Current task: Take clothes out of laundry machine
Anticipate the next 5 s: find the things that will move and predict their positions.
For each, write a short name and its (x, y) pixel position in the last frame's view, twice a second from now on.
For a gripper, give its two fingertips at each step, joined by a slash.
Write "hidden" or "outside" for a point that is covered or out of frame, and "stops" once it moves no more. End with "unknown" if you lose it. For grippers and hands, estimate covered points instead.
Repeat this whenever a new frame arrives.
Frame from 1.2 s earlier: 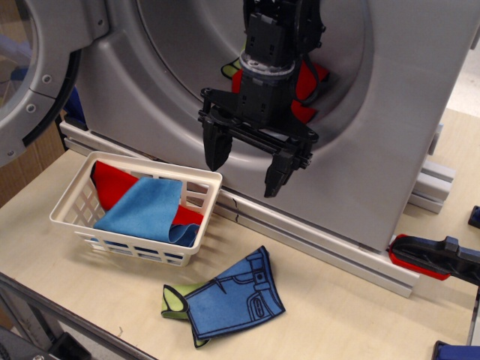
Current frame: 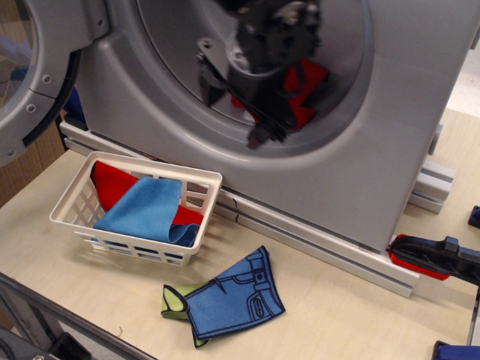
red felt shirt: (279, 93) (279, 93) (279, 93) (281, 92) (278, 91) (267, 90) (255, 88) (218, 163) (169, 215) (112, 221) (122, 201)
green cloth with black trim: hidden hidden (247, 58) (248, 64) (245, 69) (236, 67) (227, 66) (183, 145) (129, 201) (70, 210) (91, 193)
black robot gripper: (209, 104)/(253, 147) (220, 78)/(263, 116) (232, 52)/(274, 85) (240, 54)/(282, 81) (243, 65)/(279, 85) (241, 65)/(263, 77) (239, 65)/(247, 69) (196, 138)/(210, 143) (143, 191)/(160, 196) (83, 200)/(100, 204) (102, 187)/(117, 191)

